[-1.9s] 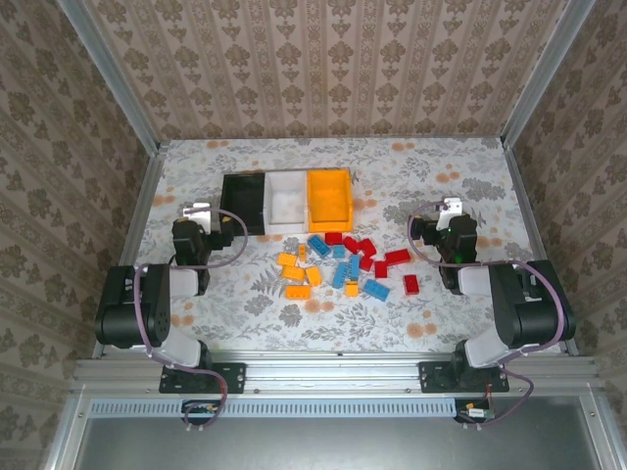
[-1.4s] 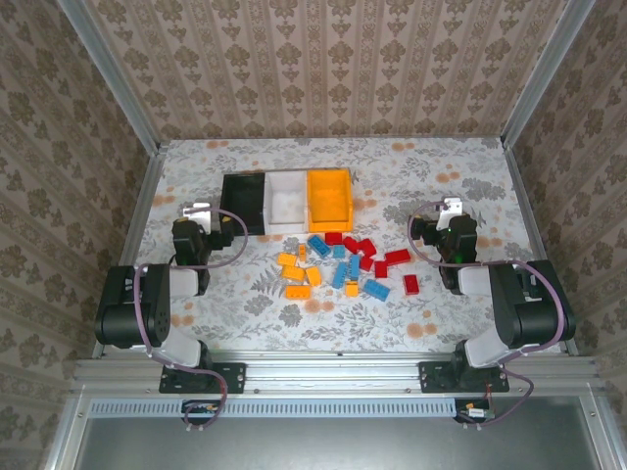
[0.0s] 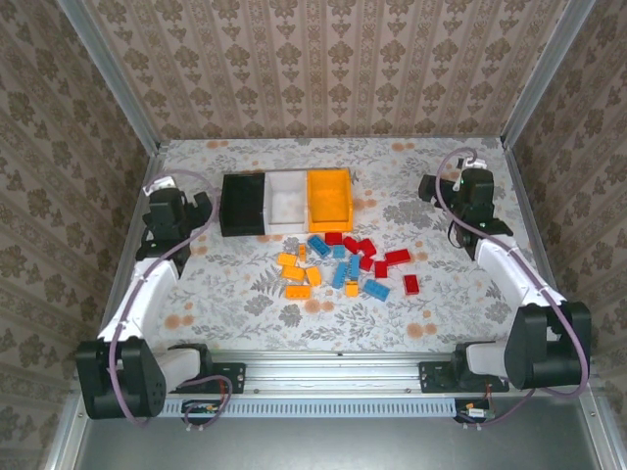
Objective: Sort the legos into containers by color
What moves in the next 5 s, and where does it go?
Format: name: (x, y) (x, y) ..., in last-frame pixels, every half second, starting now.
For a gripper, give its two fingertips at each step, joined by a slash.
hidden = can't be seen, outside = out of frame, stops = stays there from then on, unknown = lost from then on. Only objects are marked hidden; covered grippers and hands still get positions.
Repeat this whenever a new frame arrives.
red lego brick: (410, 284) (410, 284) (410, 284) (412, 284) (394, 265) (361, 228) (340, 211) (330, 211) (321, 211) stops
robot's left gripper: (163, 212)/(198, 199) (212, 225)/(246, 220) (216, 234)/(249, 229) (215, 240)/(247, 233) (212, 241)/(244, 232) (211, 242)/(241, 232) (211, 243)/(240, 232) (210, 244)/(238, 232) (211, 244)/(239, 232) (228, 242)/(255, 233) (263, 244)/(291, 247)
robot's right gripper: (430, 180)/(464, 189) (411, 245)/(440, 253) (402, 277)/(425, 281) (404, 280)/(420, 282) (406, 278)/(417, 280) (366, 221)/(376, 224) (325, 195)/(334, 197) (320, 201)/(332, 201) (318, 197)/(336, 198) (367, 208)/(395, 216) (389, 236)/(415, 260)

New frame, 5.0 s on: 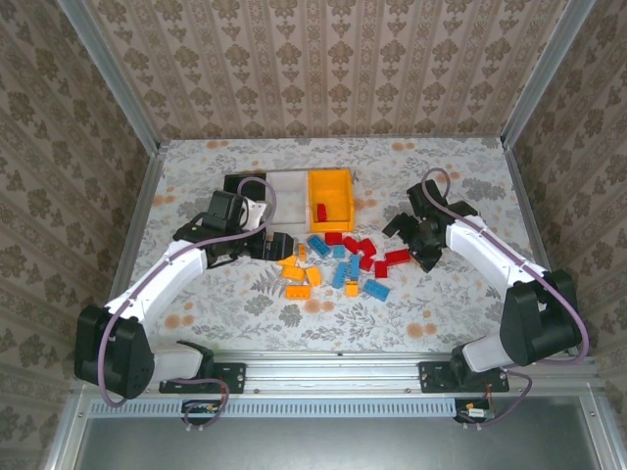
long red lego brick: (397, 257) (397, 257) (397, 255) (397, 252) (390, 244) (356, 213) (324, 203) (324, 206) stops
robot's right gripper: (390, 237)/(416, 261) (393, 249)/(412, 275) (388, 249)/(406, 274) (391, 254)/(400, 266) (391, 243)/(399, 252) (341, 201)/(350, 208) (318, 201)/(329, 202) (320, 206)/(335, 207) (346, 215)/(365, 215) (371, 265)/(391, 264) (371, 268)/(389, 267)

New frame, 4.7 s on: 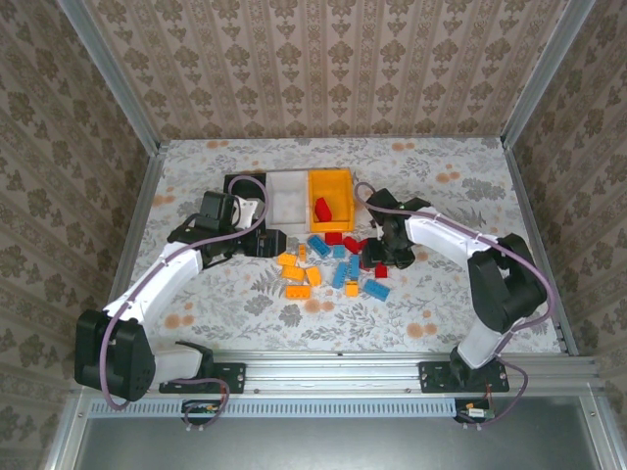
short red lego brick: (381, 269) (381, 269) (381, 267) (373, 251) (356, 230) (335, 218) (333, 242) (333, 242) (333, 242) (334, 242) (324, 208)
robot's right gripper: (370, 266)/(390, 265) (373, 269)/(390, 268) (377, 270)/(389, 270) (380, 268)/(390, 267) (348, 219)/(357, 220) (327, 208)/(342, 209) (333, 221)/(351, 222) (325, 242)/(343, 241) (324, 239)/(341, 237) (327, 237)/(338, 236) (320, 196)/(335, 194)

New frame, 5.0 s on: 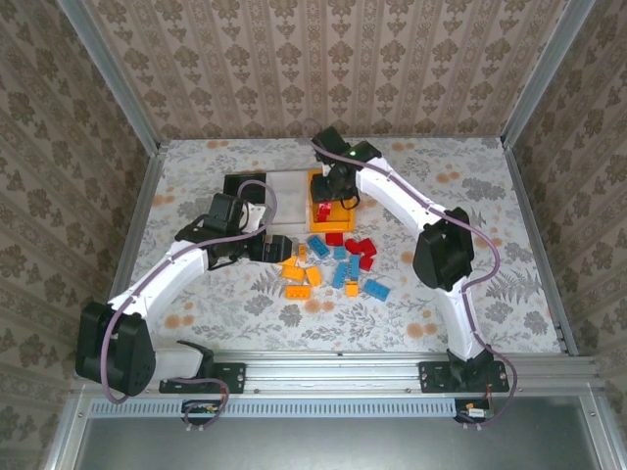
short red lego brick: (324, 208) (336, 212) (338, 212) (338, 212) hidden hidden hidden hidden (338, 212) stops
wide blue lego brick: (376, 290) (376, 290) (376, 290) (376, 290) (364, 273) (348, 252) (332, 231) (298, 220) (284, 206) (293, 195) (293, 195)
robot's left gripper: (261, 247)/(289, 250) (261, 248)/(289, 251) (265, 250)/(293, 254) (262, 251)/(290, 255) (261, 251)/(290, 256) (261, 251)/(290, 256) (245, 242)/(277, 247) (227, 238)/(261, 241) stops
robot's right gripper: (320, 197)/(335, 195) (333, 211)/(352, 208) (365, 277)/(388, 270) (366, 293)/(388, 283) (370, 297)/(384, 289) (372, 285)/(382, 281) (325, 229)/(335, 228) (287, 208)/(297, 208) (279, 203)/(295, 205) (327, 246)/(348, 244) (344, 260)/(361, 258)

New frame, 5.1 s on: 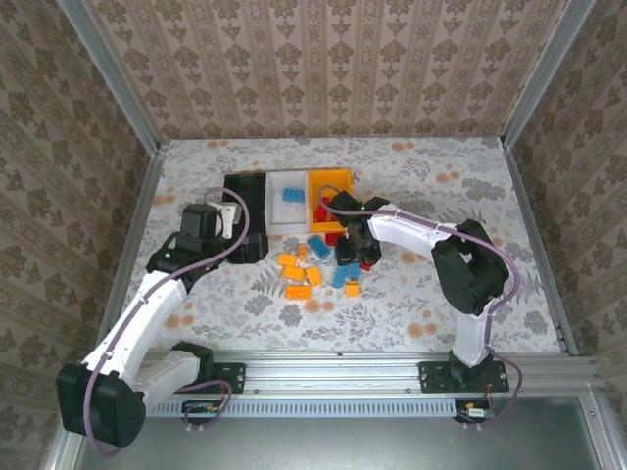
blue lego brick: (355, 266) (354, 267) (354, 267) (355, 268) (357, 268) (357, 268) (357, 268) (352, 269) (344, 261) (306, 226) (291, 209)
robot's right gripper: (346, 262)/(362, 260) (348, 260)/(362, 259) (350, 259)/(362, 258) (349, 251)/(360, 251) (338, 241)/(355, 240) (350, 265)/(367, 263) (353, 265)/(366, 264) (348, 266)/(357, 264) (346, 260)/(354, 259) (305, 217)/(312, 217) (282, 204)/(297, 204)

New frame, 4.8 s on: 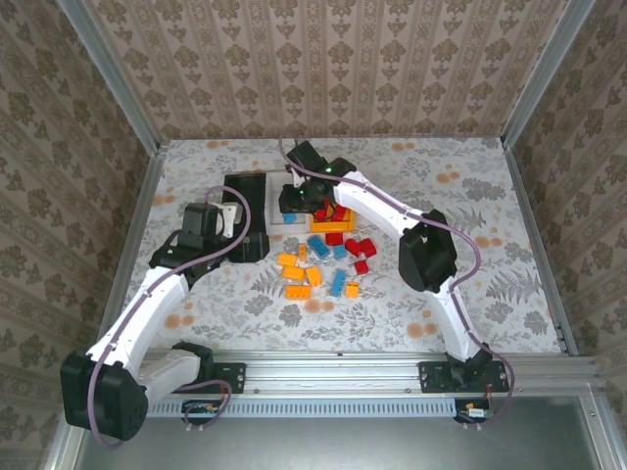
small yellow lego brick: (352, 290) (352, 290) (352, 290) (352, 290) (356, 292) (344, 280) (318, 260) (278, 233) (251, 223) (244, 257) (242, 279)
robot's left gripper: (233, 241)/(265, 242) (241, 246)/(272, 249) (253, 253)/(283, 257) (259, 255)/(288, 261) (259, 255)/(288, 261) (259, 255)/(289, 261) (234, 242)/(267, 246) (205, 235)/(241, 234) (204, 238)/(238, 234) (205, 237)/(237, 230) (223, 266)/(257, 260)
robot's right gripper: (286, 208)/(295, 208) (296, 215)/(313, 214) (340, 281)/(360, 278) (343, 283)/(360, 281) (352, 293)/(369, 290) (355, 292)/(369, 290) (338, 269)/(349, 268) (268, 230)/(277, 231) (243, 207)/(252, 208) (247, 201)/(263, 203) (279, 221)/(297, 221)

